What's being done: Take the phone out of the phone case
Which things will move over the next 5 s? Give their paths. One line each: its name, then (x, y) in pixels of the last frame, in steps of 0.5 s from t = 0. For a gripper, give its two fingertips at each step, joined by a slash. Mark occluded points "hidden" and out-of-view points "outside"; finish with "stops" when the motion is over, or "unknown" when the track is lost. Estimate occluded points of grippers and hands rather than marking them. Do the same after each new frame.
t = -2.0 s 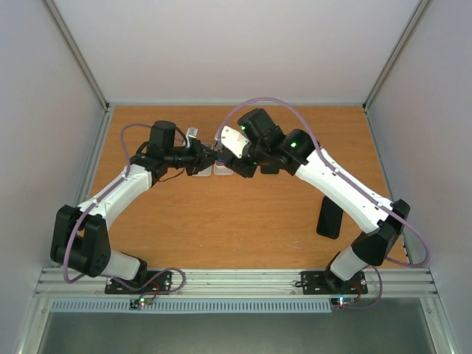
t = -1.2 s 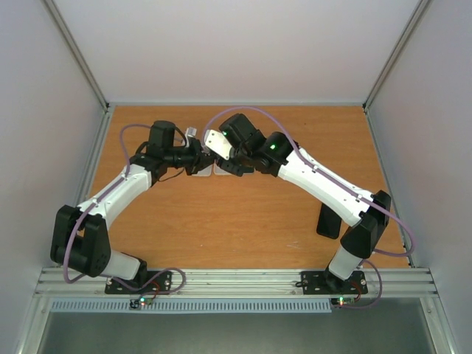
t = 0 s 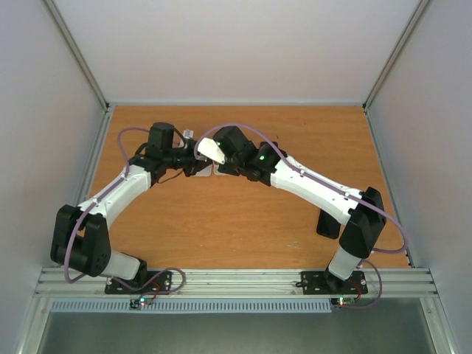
pink translucent phone case: hidden (224, 156) (220, 156) (189, 148) (176, 156) (179, 160) stops
blue phone with black screen: hidden hidden (229, 126) (244, 128) (244, 128) (244, 128) (244, 128) (244, 128) (244, 128) (242, 126) (232, 124)
robot's left gripper: (218, 157)/(218, 156) (217, 159)/(218, 158) (214, 164)/(215, 163) (182, 155)/(183, 154) (168, 160)/(169, 160) (171, 165)/(172, 165) (172, 161)/(173, 161) (171, 162)/(172, 161) (171, 162)/(172, 162) (161, 165)/(171, 163) (159, 122)/(171, 116)
robot's right gripper: (225, 148)/(225, 147) (230, 140)/(230, 139) (240, 124)/(241, 123) (252, 126)/(253, 125) (253, 127)/(254, 126) (253, 127)/(254, 126) (253, 127)/(254, 126) (253, 127)/(254, 126) (253, 128)/(253, 127) (252, 128)/(253, 127) (247, 115)/(248, 114)

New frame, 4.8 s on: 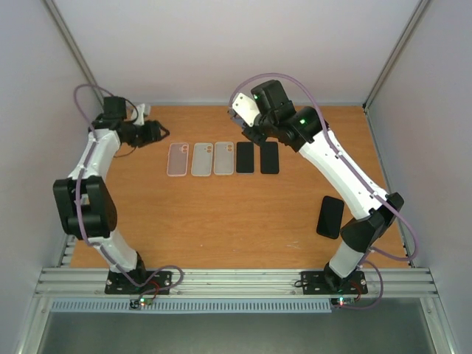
blue phone with black screen: (239, 120) (218, 130) (220, 129) (212, 124) (208, 120) (206, 114) (206, 113) (210, 114) (215, 114) (221, 114) (228, 114)
robot's left gripper: (158, 137)/(169, 133) (181, 108)/(188, 99) (203, 124)/(206, 109) (205, 120)/(206, 110) (206, 113)/(206, 112) (205, 110)/(205, 109) (204, 109)/(204, 109) (210, 108)/(210, 108) (221, 111)/(221, 111) (221, 109)/(221, 109) (222, 107)/(221, 108)
robot's right gripper: (249, 119)/(249, 118) (232, 122)/(233, 121) (220, 129)/(220, 127) (211, 127)/(211, 126) (208, 129)/(208, 127) (214, 147)/(214, 124) (225, 154)/(237, 123) (234, 130)/(244, 121) (230, 122)/(234, 120) (229, 121)/(230, 121) (236, 120)/(236, 120)

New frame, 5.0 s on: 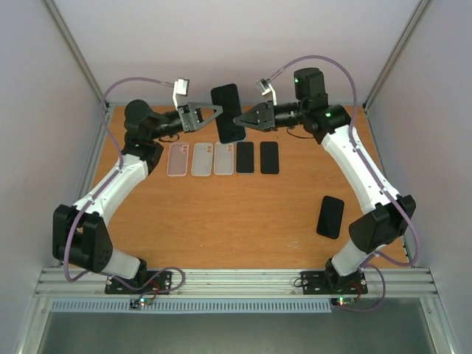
blue phone with black screen: (228, 114) (267, 114) (288, 136) (292, 148) (291, 152) (292, 152) (292, 153) (292, 154) stops
robot's left gripper: (221, 107)/(221, 108) (197, 113)/(208, 108) (170, 120)/(191, 115) (167, 125)/(189, 122) (170, 125)/(191, 122) stops
robot's right gripper: (236, 120)/(237, 120) (273, 120)/(274, 121) (297, 140)/(297, 141) (297, 154)/(297, 155) (296, 155)/(297, 156) (297, 155)/(298, 156) (297, 156)/(298, 157) (297, 156)/(298, 158) (298, 158)/(301, 159) (300, 159)/(305, 162) (310, 159)/(326, 165)

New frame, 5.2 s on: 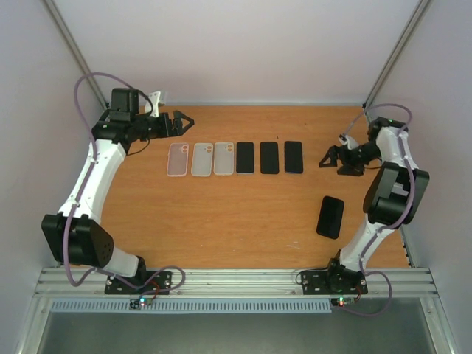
black phone in dark case: (330, 217) (330, 217) (330, 217) (325, 216) (322, 218) (319, 219) (321, 219) (313, 212) (293, 211) (274, 216) (261, 219)
robot's left gripper: (172, 124)/(192, 122) (173, 123)/(193, 120) (173, 124)/(193, 121) (173, 124)/(193, 121) (173, 124)/(193, 121) (172, 124)/(193, 121) (171, 124)/(192, 121) (176, 135)/(195, 132) (210, 178)/(224, 176) (236, 201)/(245, 200) (247, 213)/(252, 213)
robot's right gripper: (321, 167)/(340, 172) (330, 201)/(350, 206) (325, 205)/(344, 209) (313, 208)/(333, 207) (308, 222)/(325, 209) (313, 226)/(326, 210) (314, 224)/(327, 209) (310, 213)/(319, 196) (289, 215)/(287, 192) (278, 224)/(269, 202) (274, 226)/(263, 204)

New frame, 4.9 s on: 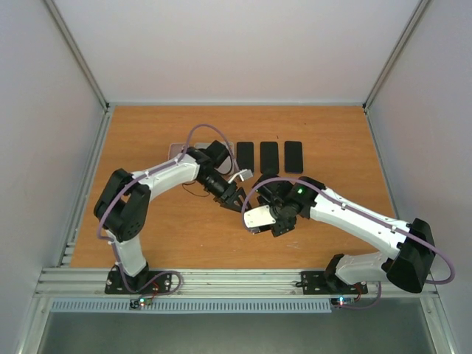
black phone in dark case: (261, 219) (259, 219) (258, 218) (255, 205) (256, 156) (255, 122) (255, 119) (254, 117) (252, 121) stops
robot's left gripper: (246, 211)/(251, 211) (251, 215)/(253, 215) (252, 216)/(253, 216) (249, 205)/(250, 204) (238, 165)/(239, 165) (238, 137)/(239, 137) (238, 132)/(238, 132) (238, 132)/(238, 132) (228, 136)/(229, 136) (228, 139)/(229, 141) (230, 142)/(232, 144)
robot's right gripper: (274, 225)/(264, 203) (274, 226)/(262, 204) (274, 224)/(262, 203) (268, 211)/(259, 182) (271, 154)/(288, 129) (277, 105)/(284, 108) (267, 96)/(268, 103) (260, 102)/(260, 103) (259, 107)/(259, 107) stops

